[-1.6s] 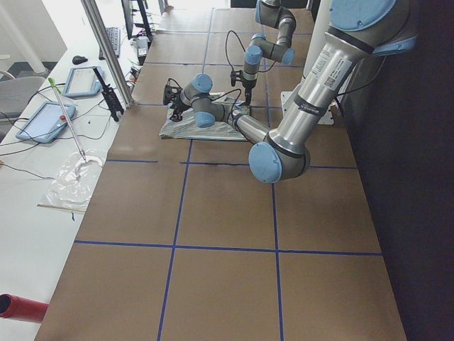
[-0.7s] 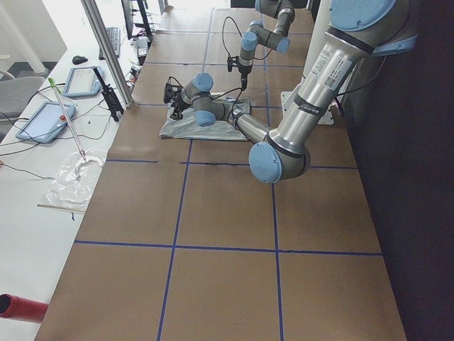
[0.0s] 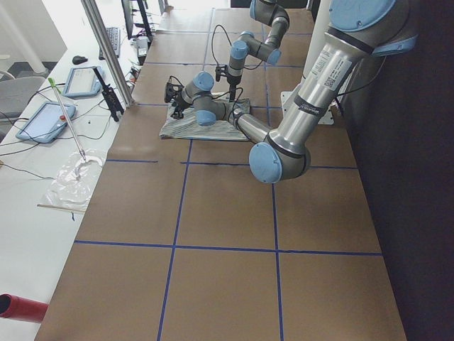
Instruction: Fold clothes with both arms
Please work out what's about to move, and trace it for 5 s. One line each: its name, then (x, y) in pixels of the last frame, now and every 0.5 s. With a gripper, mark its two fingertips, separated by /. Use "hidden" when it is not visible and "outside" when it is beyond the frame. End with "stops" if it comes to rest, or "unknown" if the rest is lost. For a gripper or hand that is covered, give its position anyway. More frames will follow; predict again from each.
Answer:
robot's right gripper: (232, 103)/(231, 92) (230, 105)/(230, 94) (227, 97)/(227, 86) (224, 90)/(224, 79) (211, 98)/(211, 87) (203, 101)/(204, 90) (203, 95)/(203, 85) (209, 97)/(213, 89) (224, 103)/(231, 97) (234, 102)/(242, 96) (240, 105)/(248, 99)

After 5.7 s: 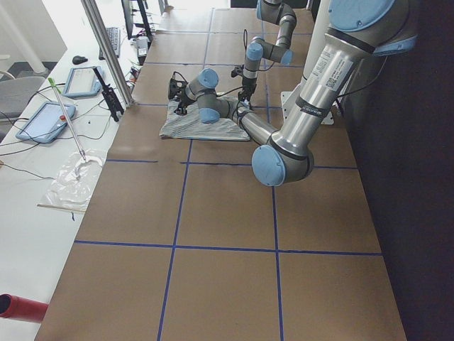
striped shirt: (206, 118) (207, 118) (208, 117) (209, 117) (210, 116) (211, 115) (212, 114) (212, 114) (212, 114) (213, 114) (216, 111)
robot's left gripper: (176, 113)/(177, 102) (176, 112)/(177, 102) (183, 109)/(183, 98) (197, 109)/(196, 98) (226, 120)/(223, 109) (247, 134)/(243, 124) (254, 137)/(250, 128) (257, 136)/(253, 129) (257, 136)/(254, 130) (256, 130)/(256, 130) (259, 115)/(259, 114)
robot's right gripper: (243, 106)/(249, 102) (244, 104)/(244, 104) (243, 99)/(243, 99) (247, 96)/(247, 96) (249, 96)/(249, 96) (249, 96)/(250, 96) (250, 96)/(250, 96) (250, 96)/(250, 96) (250, 96)/(250, 96) (250, 96)/(251, 96) (258, 90)/(258, 90)

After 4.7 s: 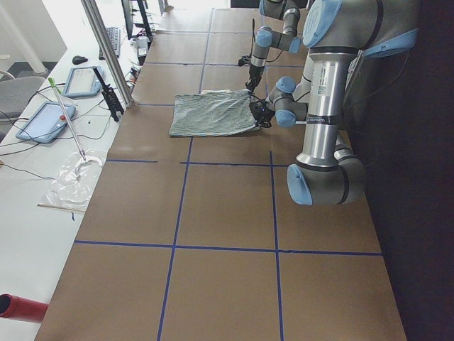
striped shirt: (214, 114) (218, 110) (220, 107) (214, 109) (211, 109) (210, 109) stops
robot's left gripper: (257, 126)/(257, 125) (262, 104)/(262, 104) (244, 98)/(244, 97) (214, 103)/(214, 103) (181, 122)/(181, 121) (162, 126)/(162, 119) (173, 127)/(174, 119) (172, 151)/(175, 143) (146, 180)/(152, 170) (146, 189)/(155, 178) (160, 198)/(172, 178)
robot's right gripper: (251, 96)/(252, 95) (262, 83)/(262, 82) (238, 76)/(239, 76) (207, 83)/(207, 83) (187, 91)/(189, 91) (171, 84)/(181, 81) (181, 70)/(190, 66) (190, 45)/(194, 39) (194, 17)/(196, 12) (204, 10)/(204, 5) (208, 11)/(208, 6)

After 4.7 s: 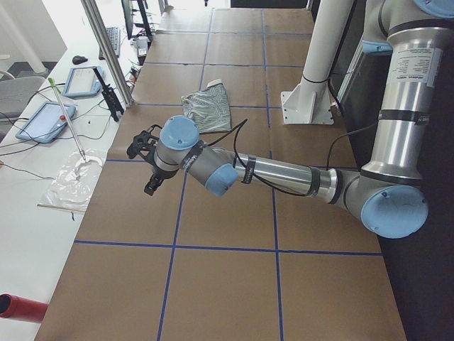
robot's left gripper: (152, 190)/(162, 176) (174, 212)/(185, 190) (200, 236)/(208, 213) (205, 237)/(212, 214) (199, 230)/(207, 206) (194, 226)/(203, 203) (188, 222)/(199, 200) (186, 222)/(197, 200) stops
robot's right gripper: (207, 10)/(206, 6) (209, 11)/(209, 6) (213, 14)/(212, 10) (219, 16)/(217, 12) (224, 11)/(222, 6) stops

